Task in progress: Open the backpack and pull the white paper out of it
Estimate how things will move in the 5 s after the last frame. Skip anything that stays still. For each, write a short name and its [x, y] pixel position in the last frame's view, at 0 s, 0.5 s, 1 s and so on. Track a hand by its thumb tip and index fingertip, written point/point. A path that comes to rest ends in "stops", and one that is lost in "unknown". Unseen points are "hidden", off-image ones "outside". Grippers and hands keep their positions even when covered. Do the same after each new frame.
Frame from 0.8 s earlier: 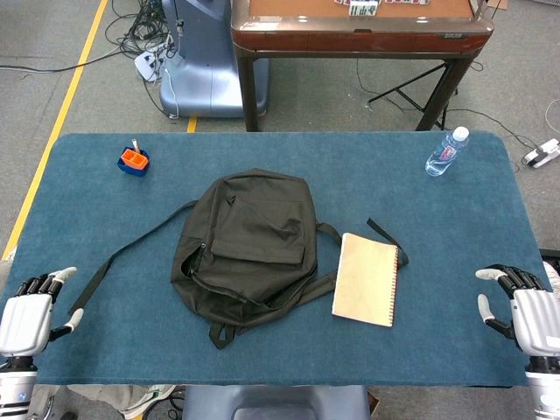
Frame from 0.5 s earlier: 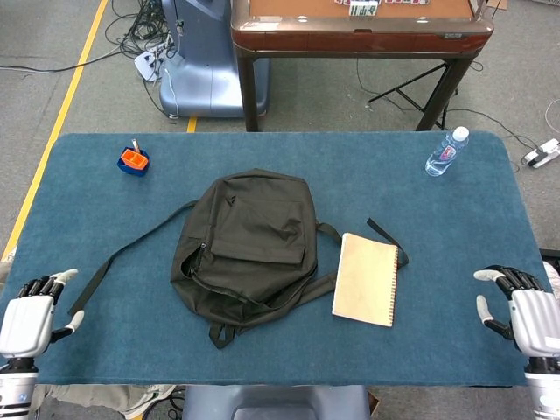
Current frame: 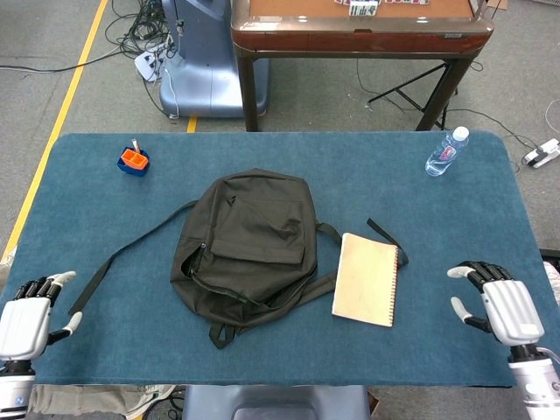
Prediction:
left robot hand: [80, 314]/[74, 274] [81, 318]/[76, 277] [84, 317]/[80, 278] [86, 314]/[82, 276] [112, 303]/[114, 268] [175, 296]/[184, 268] [220, 290]/[234, 264] [241, 281]/[256, 253] [244, 276]/[258, 248] [243, 270]/[254, 244] [242, 265]/[251, 240]
right robot hand: [453, 299]/[449, 273] [373, 297]/[352, 258] [303, 300]/[275, 267] [265, 293]/[252, 276] [255, 261]/[251, 244] [260, 227]/[260, 204] [263, 214]/[266, 191] [265, 211]/[269, 188] [267, 213]/[271, 190] stops

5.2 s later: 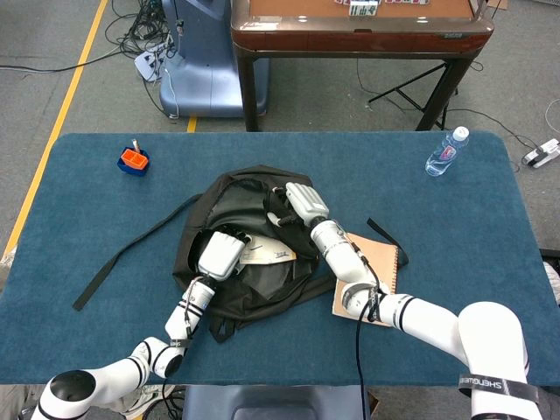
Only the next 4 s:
white paper booklet with yellow edge: [263, 247] [267, 242] [258, 238] [226, 230] [173, 193] [166, 208] [206, 223] [208, 235] [208, 235]
left robot hand: [242, 264]/[250, 240] [247, 253]/[251, 236] [237, 245]/[237, 233] [203, 235]/[203, 225] [154, 213]/[152, 203] [151, 211]/[150, 199] [199, 244]/[200, 225] [198, 264]/[198, 221] [130, 256]/[130, 214]
right robot hand: [269, 214]/[273, 192] [274, 206]/[281, 182] [279, 207]/[285, 183] [279, 224]/[282, 198] [276, 265]/[263, 228] [292, 279]/[271, 236] [323, 254]/[307, 208] [354, 243]/[343, 200] [385, 245]/[375, 211]

